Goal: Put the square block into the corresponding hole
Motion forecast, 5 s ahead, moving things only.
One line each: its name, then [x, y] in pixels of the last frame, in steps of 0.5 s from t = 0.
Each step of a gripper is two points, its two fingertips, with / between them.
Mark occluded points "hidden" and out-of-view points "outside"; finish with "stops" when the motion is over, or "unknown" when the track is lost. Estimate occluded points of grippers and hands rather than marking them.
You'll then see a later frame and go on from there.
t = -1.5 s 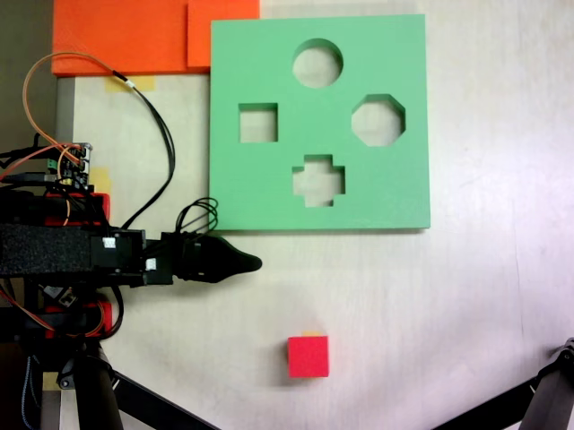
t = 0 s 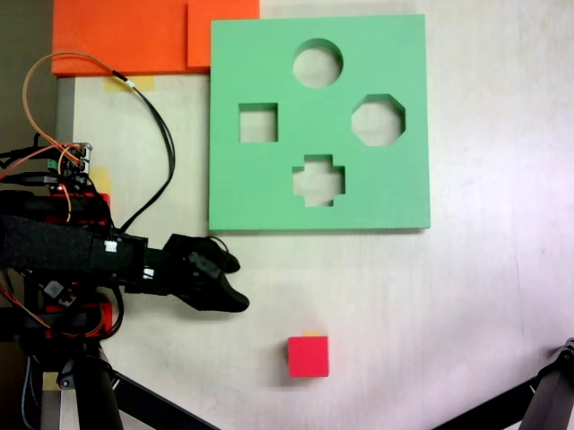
red square block: [308, 357] [308, 357] [308, 357] [308, 357] [308, 357] [308, 355] [302, 349] [289, 343] [299, 269] [263, 141] [260, 131]
gripper: [247, 291]/[217, 271] [214, 300]/[180, 269] [275, 356]/[207, 277] [315, 374]/[250, 296] [324, 382]/[266, 308] [308, 376]/[274, 327] [293, 363]/[267, 325] [275, 355]/[252, 318] [290, 278]/[254, 249] [270, 166]/[227, 157] [264, 146]/[221, 138]

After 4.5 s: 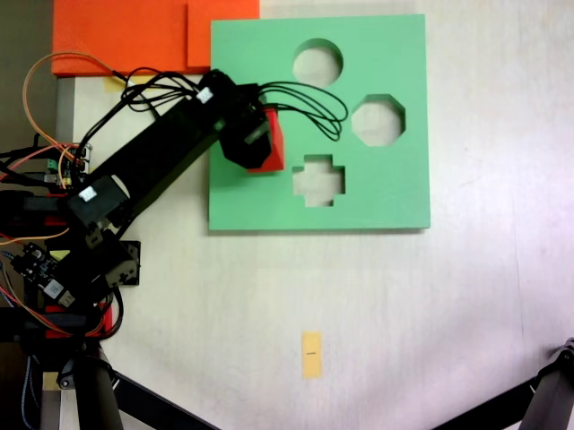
red square block: [263, 141] [260, 131] [257, 122] [255, 115] stops
gripper: [270, 166]/[227, 157] [264, 146]/[221, 138] [271, 136]/[229, 129] [270, 139]/[225, 131] [303, 135]/[219, 122] [316, 146]/[222, 143] [293, 271]/[237, 251] [256, 252]/[219, 251] [255, 250]/[218, 250] [254, 244]/[217, 249] [253, 245]/[218, 249]

